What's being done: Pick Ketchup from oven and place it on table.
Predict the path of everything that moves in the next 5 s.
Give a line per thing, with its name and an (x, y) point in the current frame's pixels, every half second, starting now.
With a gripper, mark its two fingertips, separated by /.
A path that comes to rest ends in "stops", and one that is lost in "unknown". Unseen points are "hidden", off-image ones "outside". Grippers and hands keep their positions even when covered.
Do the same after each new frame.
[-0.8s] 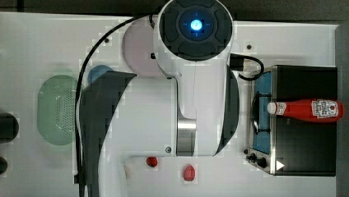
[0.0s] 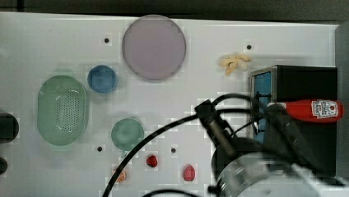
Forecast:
red ketchup bottle: (308, 110) (308, 110) (308, 110) (308, 110) (305, 110) (304, 109) (306, 110) (311, 103) hidden hidden hidden
robot gripper: (264, 136)/(275, 166) (291, 119)/(297, 149) (315, 103)/(317, 133) (316, 97)/(316, 127) (313, 99)/(313, 122) (312, 99)/(310, 121) (316, 101)/(311, 122) (319, 92)/(317, 115) (287, 82)/(285, 105) (232, 75)/(231, 97) (176, 77)/(176, 97)

